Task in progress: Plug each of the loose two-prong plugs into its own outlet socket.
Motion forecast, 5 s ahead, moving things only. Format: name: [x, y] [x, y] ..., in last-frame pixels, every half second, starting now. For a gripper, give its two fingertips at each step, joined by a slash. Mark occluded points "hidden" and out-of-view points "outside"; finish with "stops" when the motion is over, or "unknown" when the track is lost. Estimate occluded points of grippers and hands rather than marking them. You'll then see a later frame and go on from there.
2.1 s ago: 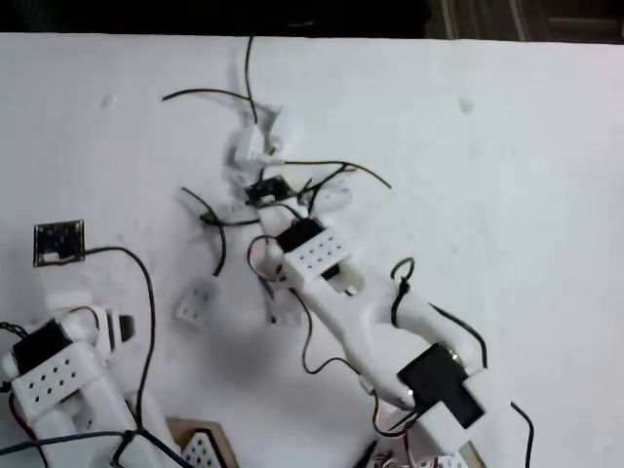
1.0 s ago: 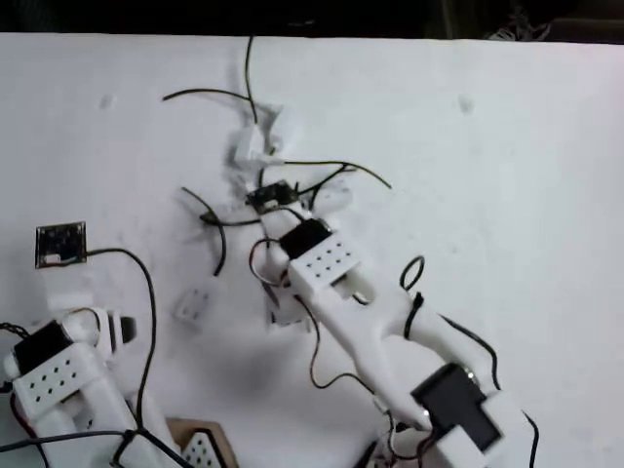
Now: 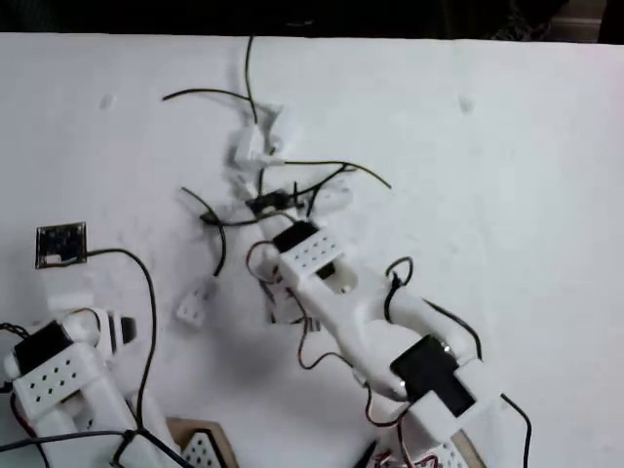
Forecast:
white plug with black cord: [291, 244] [291, 244] [287, 240] [293, 197] [312, 210] [284, 241] [262, 269] [288, 305] [286, 316] [240, 294] [185, 267]
left gripper: [97, 347]/[113, 343] [97, 347]/[113, 343] [97, 347]/[113, 343] [90, 315]/[116, 307] [132, 267]/[190, 264] [180, 241]/[231, 253] [208, 264]/[217, 267] [251, 299]/[261, 304] [247, 303]/[256, 310] [175, 295]/[183, 300] [94, 291]/[103, 291]
right gripper: [278, 313]/[303, 306] [292, 308]/[303, 302] [299, 292]/[311, 286] [313, 276]/[327, 270] [319, 290]/[337, 283] [288, 308]/[309, 296] [263, 321]/[283, 308] [254, 325]/[276, 312] [252, 322]/[272, 310] [230, 315]/[247, 303] [202, 307]/[215, 296]

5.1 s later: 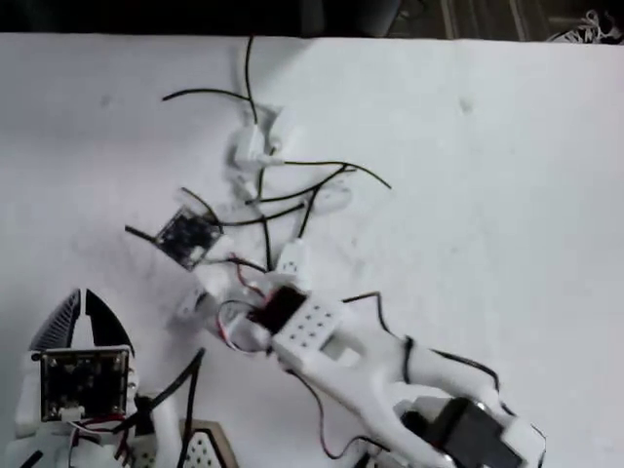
white plug with black cord: [175, 261] [149, 277] [148, 276] [152, 276] [160, 275] [159, 271] [157, 271] [160, 275] stops
left gripper: [78, 290]/[87, 290] [78, 290]/[87, 290] [77, 290]/[86, 290] [78, 290]/[87, 290] [78, 290]/[87, 290] [78, 290]/[87, 290] [73, 293]/[96, 290] [41, 309]/[107, 294] [57, 315]/[117, 308] [107, 318]/[152, 327] [159, 312]/[203, 329]
right gripper: [197, 305]/[209, 294] [175, 311]/[187, 297] [175, 311]/[187, 297] [179, 313]/[191, 299] [191, 313]/[202, 300] [195, 310]/[206, 296] [194, 309]/[208, 292] [203, 304]/[223, 282] [270, 273]/[289, 255] [319, 251]/[337, 238] [325, 254]/[344, 241]

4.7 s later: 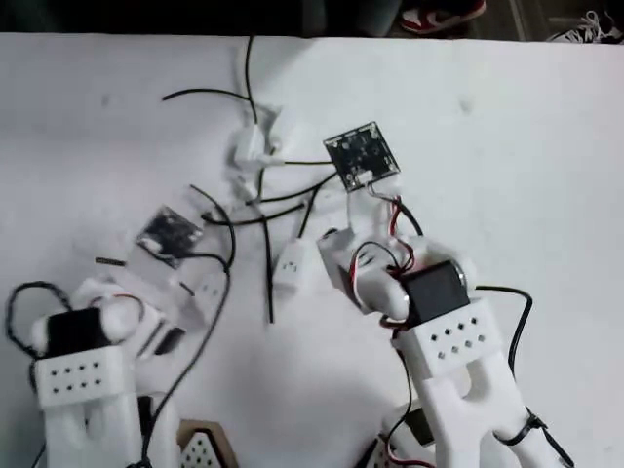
white plug with black cord: [161, 276] [161, 275] [156, 256] [157, 228] [156, 187] [155, 145] [200, 113] [278, 112] [310, 119] stops
white outlet socket with cord: [212, 280] [212, 280] [212, 278] [210, 275] [220, 218] [231, 161] [270, 129] [295, 128] [298, 131] stops
left gripper: [137, 319]/[177, 336] [174, 308]/[220, 325] [185, 299]/[223, 325] [189, 291]/[215, 309] [198, 236]/[225, 251] [207, 181]/[235, 193] [247, 152]/[274, 162] [278, 147]/[307, 159] [237, 176]/[266, 187] [162, 224]/[185, 232] [118, 282]/[133, 286]
right gripper: [325, 251]/[343, 238] [326, 256]/[344, 244] [326, 256]/[344, 244] [331, 254]/[350, 242] [362, 261]/[382, 252] [392, 268]/[413, 261] [404, 273]/[426, 268] [404, 275]/[426, 270] [385, 280]/[407, 274] [353, 288]/[374, 279] [303, 291]/[324, 278]

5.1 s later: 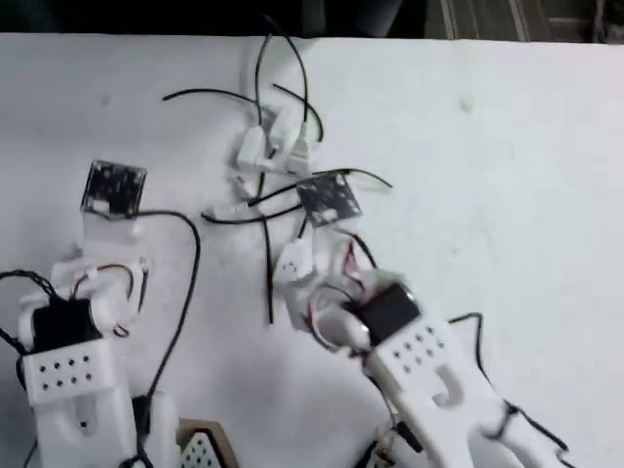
white outlet socket with cord: [298, 246] [298, 246] [298, 246] hidden hidden hidden [299, 264] [299, 264] [299, 264] [280, 266] [280, 257]
left gripper: [119, 296]/[131, 299] [131, 327]/[140, 329] [134, 336]/[143, 338] [134, 337]/[144, 339] [134, 337]/[144, 339] [142, 328]/[167, 328] [181, 299]/[217, 312] [227, 259]/[265, 275] [274, 240]/[303, 254] [270, 248]/[290, 255] [267, 248]/[290, 255]
right gripper: [288, 290]/[309, 275] [262, 281]/[297, 263] [275, 267]/[305, 254] [271, 266]/[298, 251] [267, 266]/[291, 249] [285, 271]/[310, 254] [365, 267]/[387, 256] [400, 271]/[420, 266] [401, 271]/[421, 266] [401, 273]/[421, 268] [409, 272]/[430, 268]

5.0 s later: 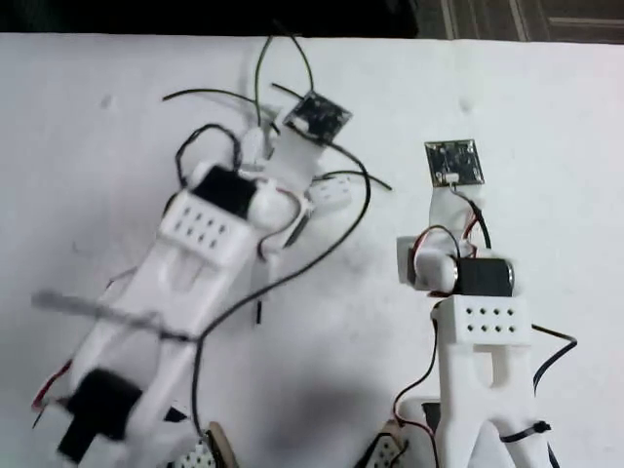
white outlet socket with cord: [280, 257] [298, 303] [316, 297] [316, 295] [307, 283] [306, 277] [305, 272] stops
left gripper: [267, 248]/[290, 255] [275, 309]/[297, 326] [281, 306]/[304, 331] [273, 301]/[294, 323] [246, 285]/[267, 308] [256, 282]/[280, 308] [267, 280]/[293, 307] [278, 280]/[305, 310] [192, 264]/[229, 276] [110, 322]/[124, 325] [125, 341]/[136, 343]
right gripper: [409, 272]/[430, 268] [440, 265]/[460, 267] [463, 260]/[483, 264] [463, 260]/[483, 264] [463, 260]/[483, 264] [462, 261]/[481, 265] [460, 262]/[480, 266] [459, 262]/[479, 266] [442, 262]/[461, 263] [325, 256]/[344, 243] [256, 227]/[270, 211]

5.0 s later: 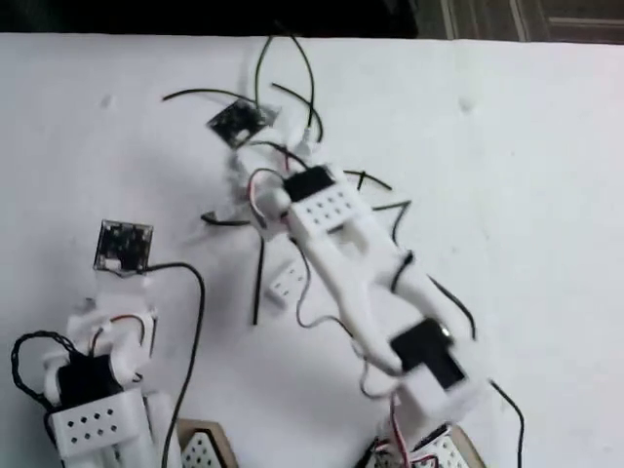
white plug with black cord: [277, 193] [277, 193] [277, 196] [277, 197] [275, 197] [275, 189] [342, 178] [468, 208] [522, 277] [503, 306] [487, 330]
right gripper: [256, 227]/[270, 211] [240, 215]/[246, 195] [253, 205]/[258, 186] [267, 199]/[274, 180] [248, 206]/[253, 191] [243, 196]/[247, 183] [303, 176]/[309, 165] [424, 186]/[432, 175] [479, 239]/[489, 228] [456, 263]/[467, 253] [437, 282]/[449, 272]

